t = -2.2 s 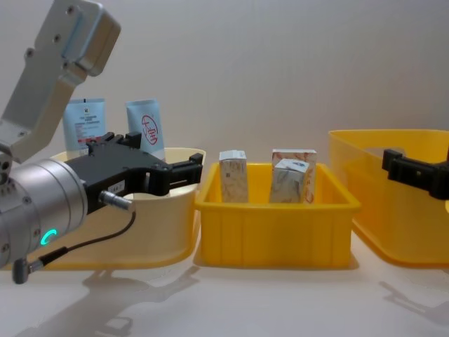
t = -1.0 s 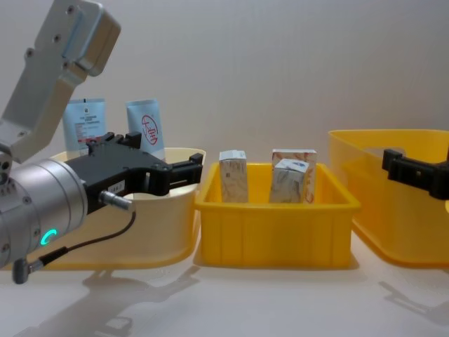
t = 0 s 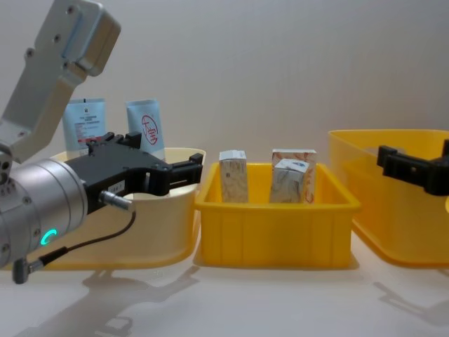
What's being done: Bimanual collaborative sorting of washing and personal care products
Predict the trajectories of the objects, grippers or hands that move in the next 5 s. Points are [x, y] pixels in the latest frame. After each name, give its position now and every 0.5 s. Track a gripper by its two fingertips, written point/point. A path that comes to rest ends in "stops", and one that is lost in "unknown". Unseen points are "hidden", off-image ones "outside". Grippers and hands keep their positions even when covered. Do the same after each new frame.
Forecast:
white carton with grey pattern: [287, 204] [287, 204] [287, 204] [287, 204] [287, 204] [287, 204] [287, 204] [287, 204] [285, 205] [281, 205] [274, 206]
right gripper: [382, 157]/[447, 150] [337, 141]/[400, 134] [278, 140]/[340, 137] [263, 142]/[320, 140] [276, 145]/[327, 143] [270, 150]/[319, 147] [260, 156]/[308, 152] [258, 168]/[306, 163] [252, 183]/[301, 177] [245, 195]/[293, 189] [250, 196]/[287, 192]

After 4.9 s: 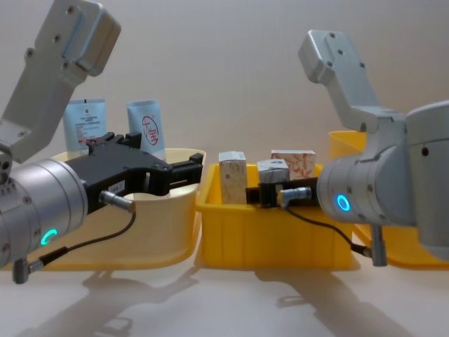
white carton with grey pattern: [275, 206] [272, 207] [272, 207] [268, 206] [269, 153] [276, 66] [344, 11] [411, 48] [403, 109] [394, 171] [393, 187]
right gripper: [250, 196]/[288, 192] [252, 197]/[284, 193] [253, 197]/[283, 193] [250, 196]/[281, 192] [251, 143]/[282, 141] [258, 57]/[289, 57] [328, 0]/[356, 0] [394, 37]/[422, 39] [399, 80]/[433, 80] [405, 123]/[444, 122] [396, 130]/[443, 129]

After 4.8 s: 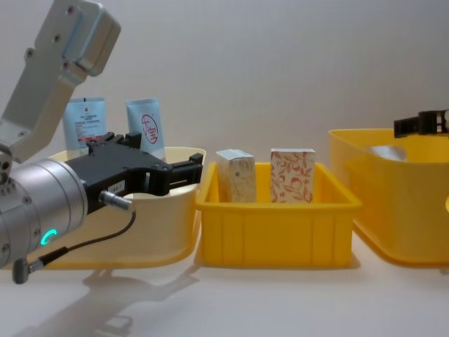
left gripper: [136, 141]/[198, 166] [131, 137]/[193, 160] [124, 126]/[183, 145] [111, 127]/[168, 142] [106, 129]/[161, 142] [113, 126]/[164, 136] [124, 122]/[167, 129] [133, 120]/[167, 124] [146, 121]/[158, 122] stops

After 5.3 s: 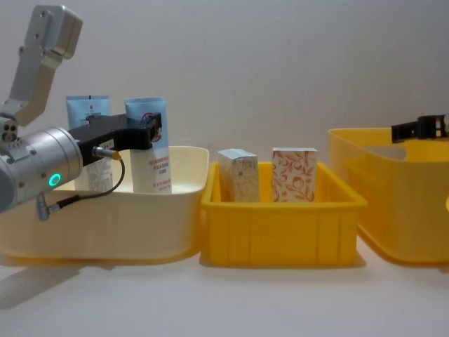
blue and white tube with red logo: [150, 165] [148, 152] [146, 141] [145, 133] [144, 138] [148, 123] [166, 89] [191, 51] [217, 22] [243, 0] [242, 0]
blue and white tube with small print: [93, 164] [93, 156] [87, 162] [84, 166] stops
left gripper: [146, 121]/[158, 122] [146, 106]/[158, 108] [143, 94]/[155, 96] [141, 87]/[152, 89] [142, 91]/[153, 93] [146, 75]/[157, 78] [160, 46]/[171, 47] [178, 13]/[190, 13] outside outside outside
right gripper: [395, 134]/[442, 132] [395, 134]/[442, 132] [395, 134]/[442, 132] [395, 134]/[442, 132] [395, 134]/[442, 132] [395, 134]/[442, 132] [395, 134]/[442, 132] [395, 134]/[442, 132] [392, 134]/[438, 131] [386, 133]/[431, 129] [349, 117]/[394, 107]

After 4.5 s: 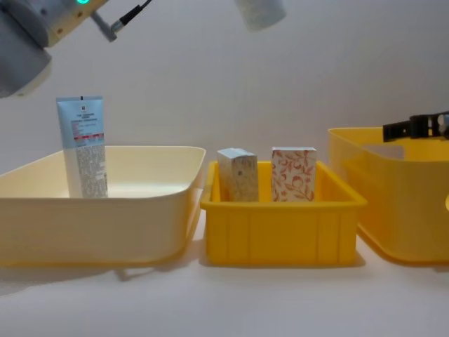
right gripper: [386, 133]/[431, 129] [349, 117]/[394, 107] [311, 100]/[356, 85] [274, 86]/[317, 65] [250, 69]/[286, 42] [255, 37]/[289, 10] [277, 18]/[312, 0] [280, 8]/[287, 5] [262, 16]/[269, 15] [244, 31]/[261, 24] [223, 35]/[241, 24]

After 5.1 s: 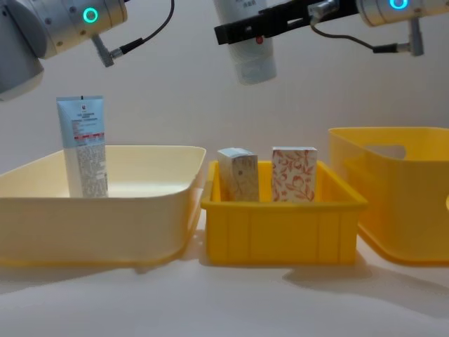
blue and white tube with red logo: [240, 4] [235, 7] [232, 8] [231, 8] [230, 8] [230, 8] [232, 8] [233, 8] [235, 7] [282, 2] [350, 8]
right gripper: [219, 35]/[237, 24] [206, 34]/[226, 21] [204, 34]/[222, 21] [205, 33]/[218, 23] [205, 32]/[217, 24] [206, 32]/[217, 24] [208, 31]/[218, 24] [210, 30]/[221, 23] [212, 30]/[223, 23] [261, 24]/[271, 18] [327, 33]/[336, 26]

